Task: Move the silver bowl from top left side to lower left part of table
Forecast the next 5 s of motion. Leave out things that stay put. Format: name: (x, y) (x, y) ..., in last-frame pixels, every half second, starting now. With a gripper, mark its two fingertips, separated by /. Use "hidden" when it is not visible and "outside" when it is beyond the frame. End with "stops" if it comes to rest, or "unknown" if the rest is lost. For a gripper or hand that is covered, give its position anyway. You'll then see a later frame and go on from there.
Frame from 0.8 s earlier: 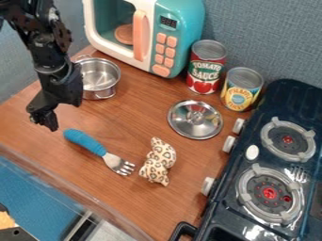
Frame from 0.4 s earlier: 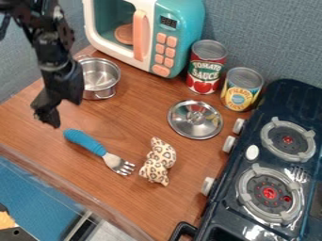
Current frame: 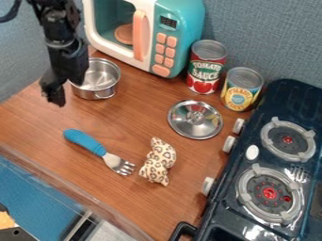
silver bowl: (95, 78) (96, 78) (99, 77) (102, 76) (92, 74) (80, 72) (53, 76) (33, 94) (28, 110) (27, 115) (27, 115)
black robot gripper: (61, 106)/(80, 85) (76, 91)/(91, 73) (75, 93)/(89, 77) (75, 95)/(87, 82) (71, 93)/(80, 83) (67, 90)/(72, 83) (36, 96)/(40, 89) (14, 116)/(18, 110) (6, 136)/(11, 126) (1, 143)/(16, 128) (0, 133)/(20, 117)

